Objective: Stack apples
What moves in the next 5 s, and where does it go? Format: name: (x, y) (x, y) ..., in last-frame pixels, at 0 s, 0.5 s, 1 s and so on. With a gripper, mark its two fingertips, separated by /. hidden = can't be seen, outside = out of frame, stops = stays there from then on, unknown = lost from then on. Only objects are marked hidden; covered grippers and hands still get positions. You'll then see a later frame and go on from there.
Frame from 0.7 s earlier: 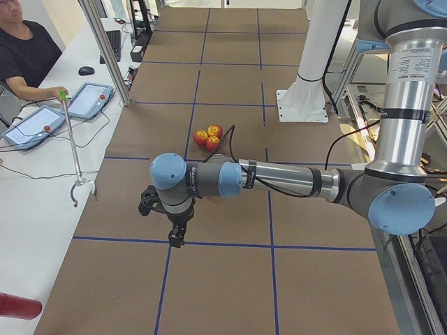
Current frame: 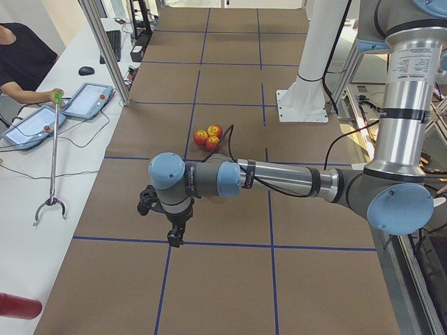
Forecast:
red-yellow apple: hidden hidden (209, 187) (209, 187) (209, 187) (209, 185) (209, 176) (209, 167) (209, 148) (209, 130) (209, 130)
robot's left gripper: (180, 243)/(189, 218) (184, 241)/(194, 217) (193, 204)/(201, 185) (199, 189)/(207, 173) (201, 189)/(210, 174) (200, 191)/(209, 177) (201, 193)/(210, 179) (202, 178)/(209, 167) (196, 144)/(200, 134) (202, 137)/(205, 126) (204, 137)/(207, 127)

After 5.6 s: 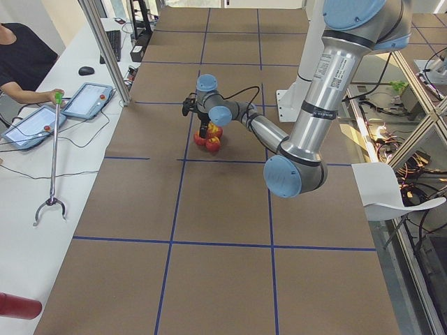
robot's left gripper: (203, 138)/(207, 124) (203, 137)/(207, 123) (193, 139)/(198, 124) (181, 177)/(190, 159) (179, 238)/(188, 215) (188, 247)/(196, 221) (195, 252)/(202, 226) (196, 252)/(202, 227) stops

